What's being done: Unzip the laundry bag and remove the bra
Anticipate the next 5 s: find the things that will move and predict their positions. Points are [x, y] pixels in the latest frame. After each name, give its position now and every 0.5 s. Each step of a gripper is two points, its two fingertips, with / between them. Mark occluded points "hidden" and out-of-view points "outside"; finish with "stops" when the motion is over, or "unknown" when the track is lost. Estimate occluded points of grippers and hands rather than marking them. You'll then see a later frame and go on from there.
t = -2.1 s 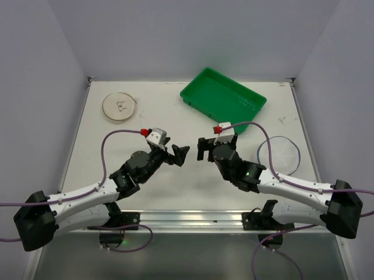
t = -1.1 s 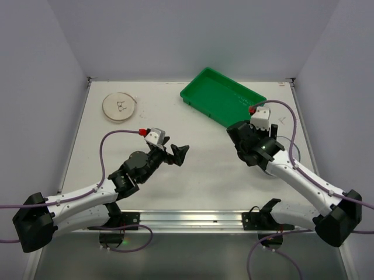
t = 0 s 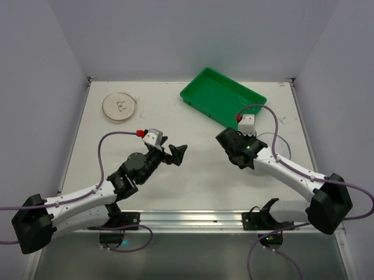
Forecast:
white mesh laundry bag with grey zipper: [270, 154] [234, 148] [213, 148] [208, 149] [206, 148] stops
robot's left gripper: [168, 136]/[186, 144] [161, 136]/[179, 143] [163, 139]/[181, 146] [186, 140]/[202, 149] [191, 160]/[204, 166] [196, 169]/[208, 173] [199, 165]/[212, 166] [201, 158]/[207, 158] [204, 156]/[204, 156] stops
robot's right gripper: [252, 145]/[253, 145] [215, 139]/[215, 139] [205, 131]/[219, 131] [232, 142]/[244, 143] [219, 150]/[229, 150] [215, 153]/[224, 153] [221, 157]/[227, 157] [217, 164]/[221, 163] [212, 165]/[216, 164] [215, 164]/[218, 163] [212, 161]/[215, 161]

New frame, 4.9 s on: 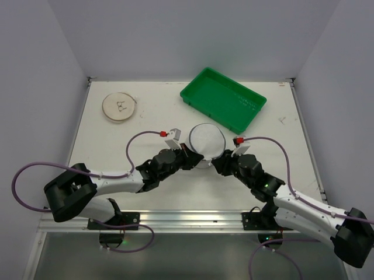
white mesh laundry bag with grey zipper: [206, 146] [205, 146] [204, 146] [201, 145] [199, 144] [198, 143] [196, 142] [189, 142] [188, 142] [189, 143] [190, 146]
robot's left gripper: [203, 155]/[203, 155] [202, 156]/[202, 156] [201, 156]/[201, 156] [198, 156]/[198, 156] [194, 155]/[195, 155] [194, 148]/[194, 148] [182, 148]/[195, 148] [179, 153]/[192, 153] [175, 155]/[187, 152] [177, 165]/[187, 157] [178, 157]/[185, 150]
robot's right gripper: [212, 161]/[215, 160] [212, 161]/[215, 161] [212, 160]/[215, 159] [210, 159]/[211, 159] [211, 159]/[211, 159] [213, 160]/[213, 160] [201, 158]/[201, 158] [190, 158]/[190, 158] [189, 157]/[189, 157] [189, 157]/[189, 157] [185, 165]/[185, 165]

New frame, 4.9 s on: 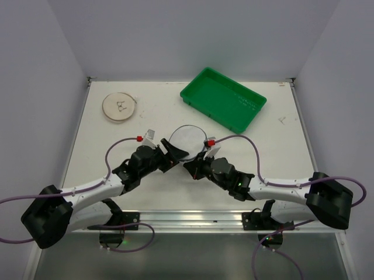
white mesh laundry bag with grey zipper: [189, 146] [195, 147] [196, 148] [197, 148] [194, 146] [194, 148] stops
robot's left gripper: [179, 160]/[187, 153] [181, 151]/[181, 151] [180, 145]/[180, 145] [180, 138]/[185, 137] [168, 146]/[182, 142] [170, 157]/[180, 151] [179, 151]/[179, 151] [181, 148]/[181, 148] [182, 147]/[182, 147] [176, 139]/[187, 137] [168, 147]/[180, 144]
robot's right gripper: [184, 164]/[184, 164] [186, 165]/[186, 165] [202, 163]/[202, 163] [197, 166]/[197, 166] [185, 161]/[185, 161] [178, 164]/[178, 164] [182, 163]/[182, 163] [198, 161]/[198, 161] [204, 164]/[204, 164] [202, 167]/[202, 167] [195, 167]/[202, 164]

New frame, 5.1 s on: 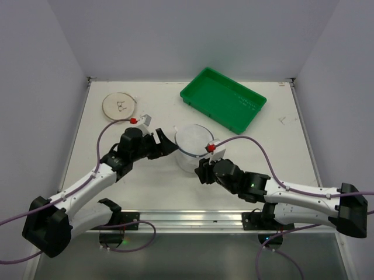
robot's left gripper: [165, 150]/[178, 146] [174, 159]/[186, 153] [178, 153]/[189, 146] [180, 151]/[190, 144] [183, 152]/[190, 147] [186, 149]/[188, 148] [187, 149]/[188, 148] [181, 144]/[181, 144] [183, 140]/[183, 140] [170, 135]/[182, 131] [174, 148]/[184, 144]
robot's right gripper: [195, 169]/[203, 166] [195, 167]/[204, 163] [196, 163]/[205, 159] [193, 162]/[201, 159] [193, 160]/[201, 157] [194, 159]/[199, 157] [197, 157]/[197, 157] [205, 156]/[205, 156] [208, 158]/[208, 158] [198, 162]/[198, 162] [187, 161]/[187, 161]

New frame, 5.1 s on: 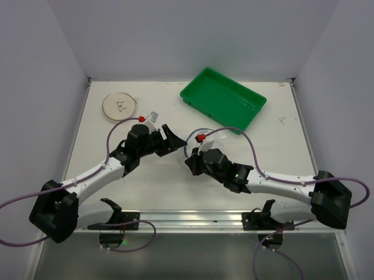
white mesh laundry bag with grey zipper: [198, 149] [196, 150] [194, 151] [191, 151] [188, 151] [183, 147] stops
robot's left gripper: [177, 148]/[186, 143] [187, 149]/[190, 148] [187, 146]/[187, 146] [181, 146]/[181, 146] [175, 143]/[176, 142] [160, 139]/[174, 134] [155, 146]/[169, 140] [153, 128]/[170, 122] [159, 150]/[173, 144] [168, 148]/[175, 144] [170, 145]/[170, 145]
robot's right gripper: [185, 161]/[185, 161] [184, 162]/[184, 162] [195, 162]/[195, 162] [209, 166]/[209, 166] [204, 166]/[204, 166] [188, 163]/[188, 163] [179, 162]/[179, 162] [178, 162]/[178, 162] [177, 158]/[177, 158] [174, 159]/[174, 159] [181, 161]/[181, 161]

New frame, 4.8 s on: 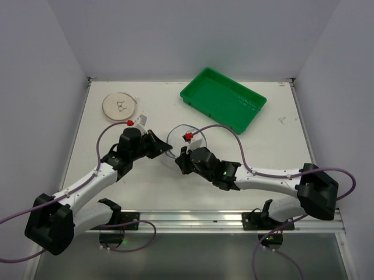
white mesh laundry bag with grey zipper: [183, 147] [182, 146] [184, 149] [185, 153] [183, 154] [186, 154] [188, 153] [188, 153] [188, 153] [185, 151] [183, 150]
robot's left gripper: [171, 146]/[171, 146] [170, 141]/[170, 141] [172, 142]/[172, 142] [164, 139]/[175, 138] [146, 135]/[159, 132] [138, 154]/[147, 146] [139, 152]/[148, 144] [139, 152]/[148, 144] [139, 150]/[148, 143] [143, 149]/[152, 144] [153, 150]/[162, 147]
robot's right gripper: [176, 160]/[176, 160] [192, 164]/[192, 164] [198, 161]/[199, 161] [208, 158]/[214, 156] [195, 155]/[206, 149] [160, 154]/[173, 146] [165, 152]/[174, 147] [169, 149]/[172, 147] [171, 148]/[171, 148] [170, 145]/[170, 145] [181, 137]/[181, 136]

